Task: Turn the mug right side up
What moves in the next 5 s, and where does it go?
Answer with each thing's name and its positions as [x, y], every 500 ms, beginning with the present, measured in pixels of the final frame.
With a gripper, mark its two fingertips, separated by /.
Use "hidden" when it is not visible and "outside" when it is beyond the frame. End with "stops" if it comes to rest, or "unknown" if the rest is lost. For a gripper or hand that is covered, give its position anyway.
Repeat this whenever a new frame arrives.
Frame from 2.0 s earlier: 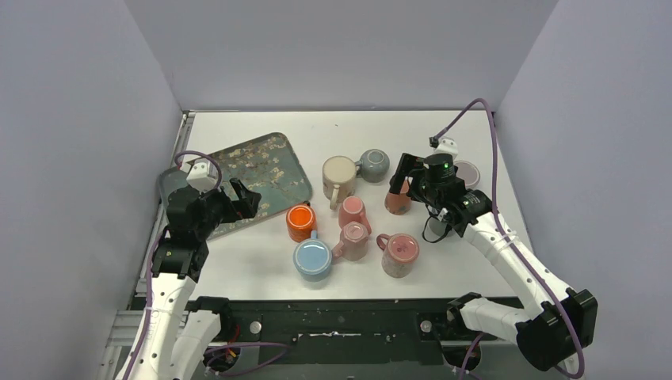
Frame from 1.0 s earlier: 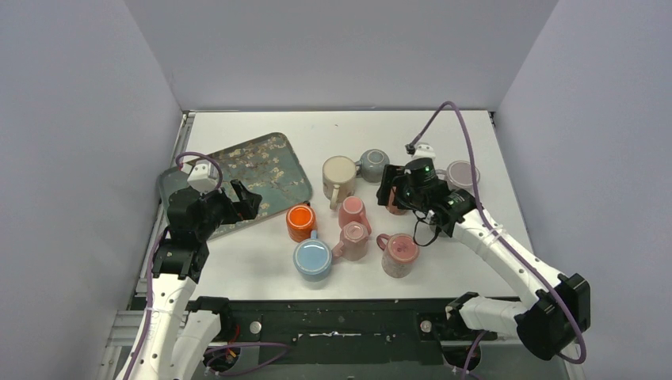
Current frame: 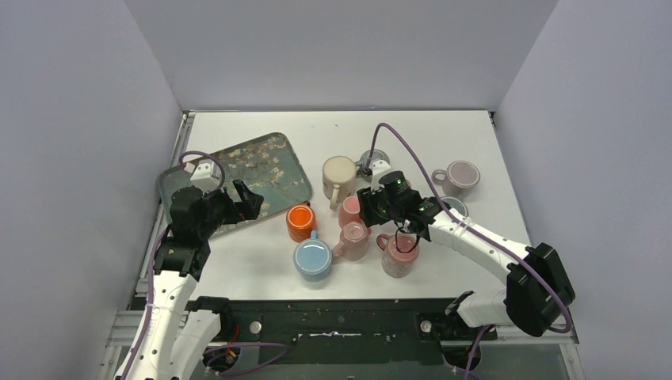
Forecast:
salmon pink mug: [353, 212] [353, 212] [353, 211] [363, 209] [367, 208] [368, 207] [370, 204] [373, 193] [373, 174] [348, 161] [323, 151]
robot's left gripper: [235, 199]/[263, 197] [236, 200]/[263, 198] [236, 200]/[263, 197] [235, 200]/[263, 197] [235, 200]/[263, 197] [235, 200]/[262, 197] [234, 200]/[261, 197] [239, 200]/[265, 196] [258, 186]/[277, 185] [281, 186]/[287, 188] [295, 181]/[297, 182]
robot's right gripper: [361, 216]/[372, 210] [357, 218]/[367, 213] [359, 222]/[365, 219] [370, 222]/[373, 221] [370, 220]/[378, 217] [372, 216]/[374, 215] [373, 216]/[376, 215] [375, 205]/[378, 204] [374, 188]/[376, 188] [346, 171]/[347, 171] [325, 164]/[325, 164]

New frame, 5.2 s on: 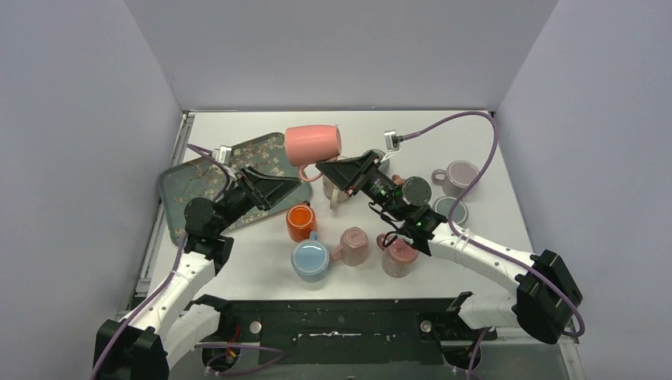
salmon pink mug: [313, 147] [306, 150] [301, 152] [306, 154] [305, 155] [273, 144] [217, 151] hidden hidden hidden hidden
robot's left gripper: [300, 180]/[300, 181] [304, 174]/[303, 176] [302, 170]/[300, 171] [305, 174]/[305, 174] [305, 176]/[306, 176] [275, 161]/[277, 160] [218, 165]/[221, 164] [181, 181]/[183, 180] [175, 189]/[177, 188] [176, 182]/[178, 181] [170, 177]/[181, 169]
robot's right gripper: [319, 163]/[319, 163] [309, 171]/[309, 170] [309, 171]/[309, 170] [309, 173]/[309, 173] [314, 191]/[318, 188] [339, 198]/[354, 187] [352, 206]/[372, 195] [352, 209]/[373, 197] stops

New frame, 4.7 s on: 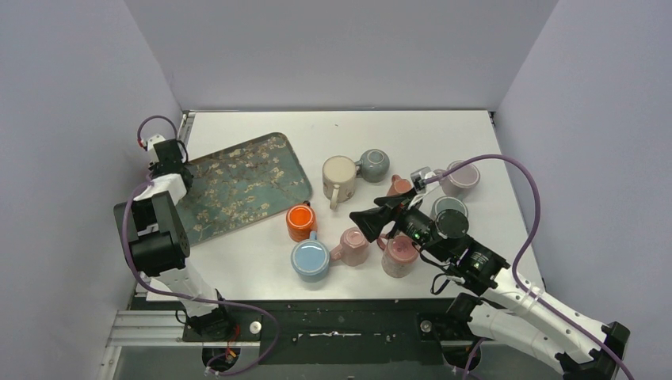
faceted dusty pink mug: [353, 247] [353, 247] [353, 247] [353, 247] [353, 247] [353, 247] [353, 247] [352, 243] [350, 236] [363, 221] [364, 220]
robot's left gripper: [175, 181]/[178, 180] [165, 176]/[185, 163] [182, 161]/[205, 143] [243, 185]/[266, 177] [245, 206]/[268, 200] stops
robot's right gripper: [352, 212]/[373, 200] [352, 213]/[375, 202] [356, 212]/[384, 212] [366, 212]/[396, 219] [360, 214]/[389, 220] [347, 225]/[374, 236] [344, 234]/[368, 247] [333, 230]/[356, 244] [342, 229]/[360, 238] [355, 215]/[373, 219] [349, 223]/[368, 225]

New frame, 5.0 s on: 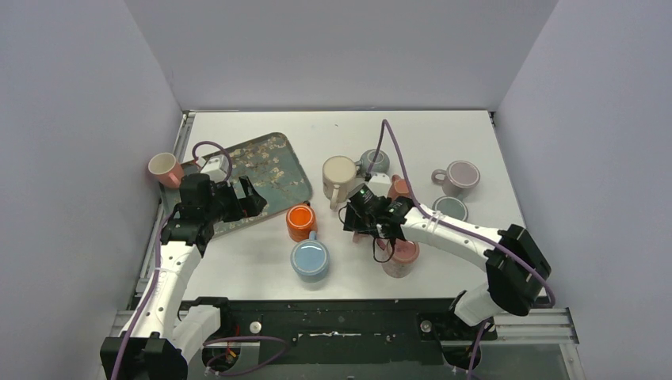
faceted dusty pink mug: [364, 220] [367, 221] [371, 223] [371, 223] [373, 223] [377, 216] [372, 192] [355, 173] [337, 169] [327, 169] [323, 170]
robot's left gripper: [240, 206]/[266, 201] [241, 206]/[266, 201] [241, 206]/[267, 202] [241, 206]/[267, 202] [237, 205]/[264, 200] [239, 205]/[265, 201] [263, 195]/[278, 194] [279, 197]/[282, 199] [292, 195]/[290, 199] [315, 199]/[313, 201] [322, 194]/[321, 195]
robot's right gripper: [349, 225]/[367, 227] [358, 227]/[367, 228] [360, 228]/[370, 229] [361, 230]/[367, 231] [363, 229]/[366, 229] [370, 226]/[374, 226] [367, 209]/[370, 210] [349, 189]/[350, 190] [331, 188]/[331, 188] [324, 187]/[325, 187] [320, 189]/[320, 189]

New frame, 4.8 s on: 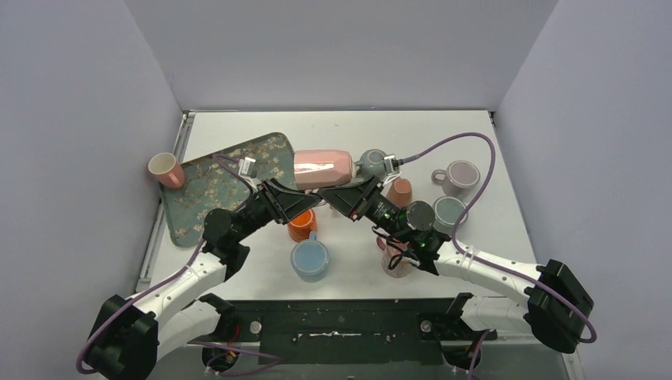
faceted dusty pink mug: [322, 171] [324, 168] [326, 165] [323, 167] [308, 167] [281, 163] hidden hidden hidden hidden hidden
robot's left gripper: [322, 197]/[321, 198] [319, 189]/[318, 190] [316, 185]/[316, 186] [316, 187]/[316, 187] [302, 188]/[302, 188] [277, 179]/[279, 179] [245, 167]/[247, 167] [211, 173]/[213, 172] [201, 170]/[203, 169] stops
robot's right gripper: [319, 190]/[320, 190] [320, 187]/[320, 187] [318, 186]/[318, 186] [319, 190]/[320, 189] [320, 202]/[328, 197] [334, 212]/[349, 202] [341, 216]/[358, 205] [346, 216]/[364, 204] [346, 216]/[365, 203] stops

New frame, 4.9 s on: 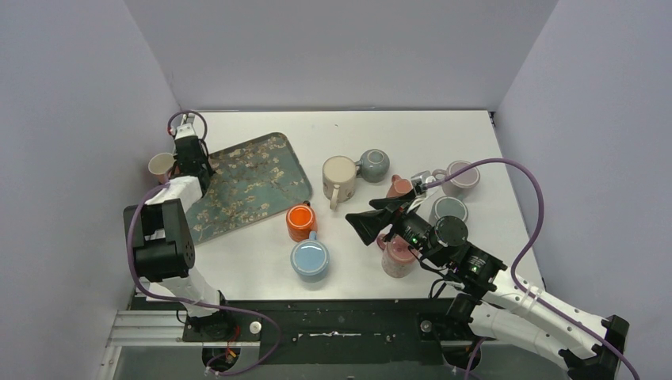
robot's left gripper: [200, 169]/[202, 168] [198, 167]/[200, 167] [196, 167]/[199, 166] [194, 167]/[198, 166] [190, 170]/[199, 167] [188, 161]/[214, 151] [241, 189]/[267, 185] [240, 206]/[266, 204] stops
robot's right gripper: [348, 214]/[369, 201] [349, 213]/[371, 201] [350, 213]/[372, 201] [354, 212]/[375, 199] [357, 212]/[379, 199] [352, 210]/[378, 204] [348, 207]/[376, 206] [336, 201]/[350, 203] [324, 191]/[338, 192] [335, 192]/[345, 193] [339, 190]/[346, 191]

